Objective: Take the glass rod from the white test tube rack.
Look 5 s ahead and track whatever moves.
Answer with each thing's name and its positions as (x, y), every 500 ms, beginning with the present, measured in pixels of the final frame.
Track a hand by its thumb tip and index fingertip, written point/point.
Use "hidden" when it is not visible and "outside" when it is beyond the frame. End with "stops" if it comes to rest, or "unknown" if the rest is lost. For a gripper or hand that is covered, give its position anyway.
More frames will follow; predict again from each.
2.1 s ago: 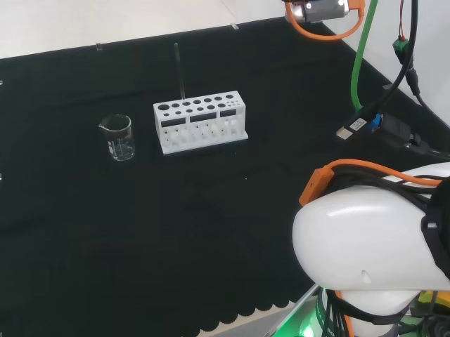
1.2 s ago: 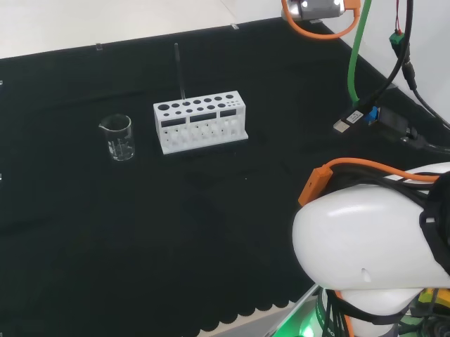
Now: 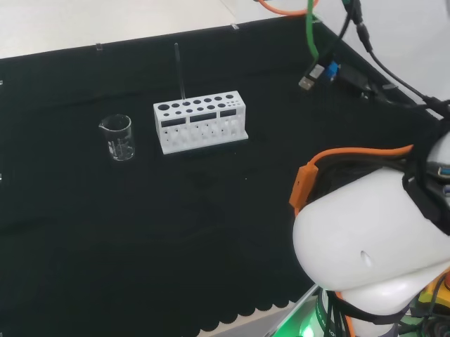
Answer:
five-fingered robot hand: outside outside outside outside outside (157, 19)/(159, 2) (158, 28)/(159, 7) (159, 37)/(159, 13) (162, 46)/(162, 22) (168, 55)/(168, 35) (174, 62)/(173, 46)

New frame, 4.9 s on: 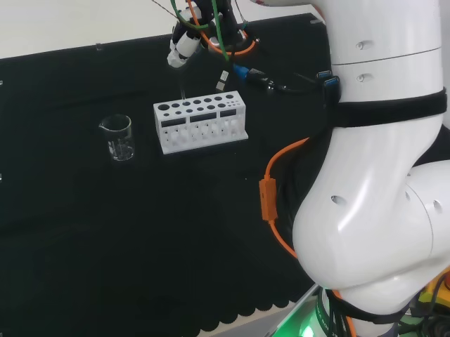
thin glass rod: (181, 86) (181, 86) (181, 86) (181, 86) (181, 86) (181, 86) (181, 85) (183, 85) (183, 84) (183, 77) (182, 69)
five-fingered robot hand: (174, 62)/(173, 46) (175, 62)/(172, 47) (173, 64)/(170, 49) (176, 64)/(171, 51) (175, 63)/(169, 53) (176, 61)/(170, 59) (179, 58)/(173, 61) (181, 58)/(176, 62) (184, 57)/(178, 61) (184, 51)/(178, 55) (183, 42)/(177, 47)

